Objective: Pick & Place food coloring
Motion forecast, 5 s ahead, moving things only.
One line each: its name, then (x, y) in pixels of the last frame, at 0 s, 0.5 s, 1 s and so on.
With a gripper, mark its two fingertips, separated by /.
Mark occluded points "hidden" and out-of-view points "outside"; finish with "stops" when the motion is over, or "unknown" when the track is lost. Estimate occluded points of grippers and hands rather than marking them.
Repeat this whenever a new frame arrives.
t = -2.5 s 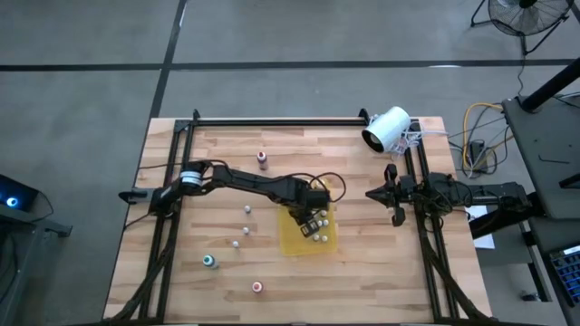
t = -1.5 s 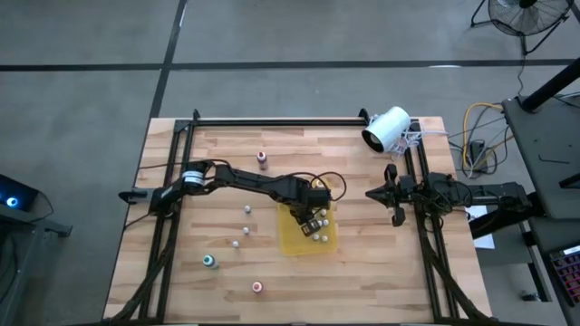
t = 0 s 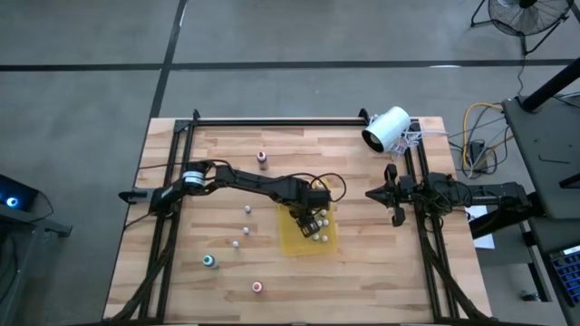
robot's left gripper: (304, 213)/(307, 219) (303, 211)/(306, 217) (304, 209)/(307, 215) (294, 210)/(297, 217) (265, 208)/(267, 215) (246, 206)/(246, 213) (245, 202)/(243, 209) (249, 199)/(247, 206) (251, 203)/(249, 209) stops

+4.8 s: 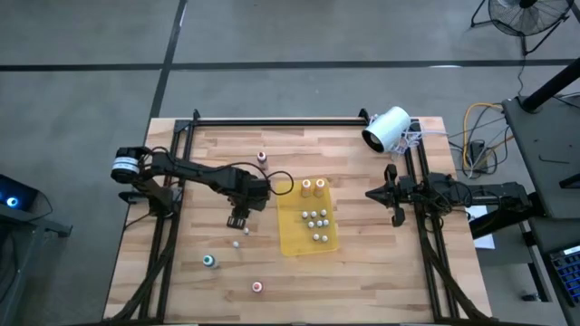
robot's left gripper: (251, 206)/(249, 212) (252, 206)/(250, 212) (250, 206)/(250, 209) (263, 202)/(263, 204) (281, 206)/(281, 208) (288, 215)/(288, 217) (292, 221)/(292, 223) (297, 223)/(298, 226) (300, 225)/(300, 227) stops

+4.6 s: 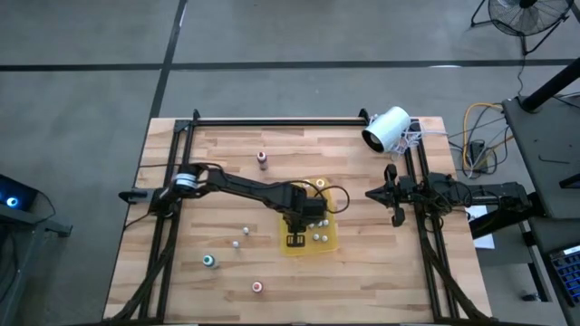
robot's left gripper: (302, 224)/(302, 227) (303, 224)/(303, 227) (304, 222)/(303, 225) (304, 223)/(304, 225) (305, 224)/(304, 227) (304, 222)/(303, 227) (302, 220)/(301, 224) (297, 215)/(296, 220) (281, 214)/(279, 219) (252, 222)/(250, 227) (246, 227)/(244, 232)

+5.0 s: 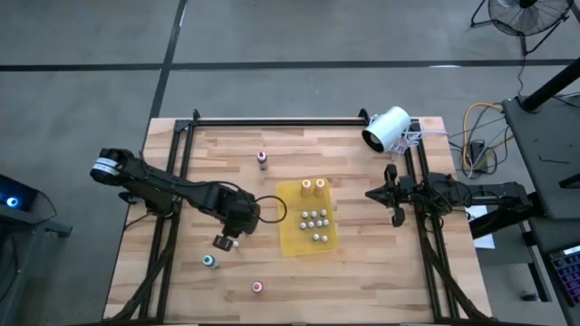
robot's left gripper: (246, 227)/(244, 232) (249, 229)/(247, 233) (251, 228)/(249, 233) (252, 230)/(250, 234) (251, 229)/(250, 232) (258, 223)/(257, 225) (280, 217)/(278, 220) (294, 227)/(293, 230) (301, 235)/(299, 237) stops

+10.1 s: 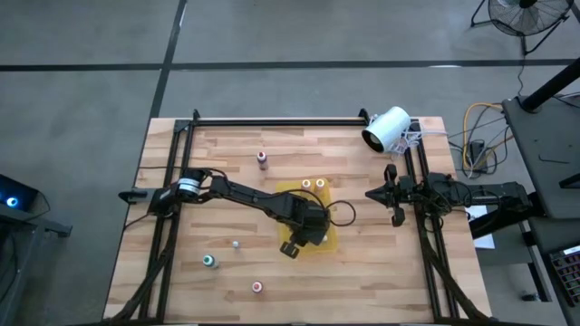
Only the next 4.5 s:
robot's left gripper: (311, 237)/(309, 241) (311, 236)/(309, 240) (311, 235)/(309, 239) (310, 230)/(308, 234) (299, 226)/(296, 230) (271, 228)/(269, 232) (241, 229)/(239, 234) (237, 230)/(233, 238) (240, 237)/(234, 246) (241, 239)/(236, 248)

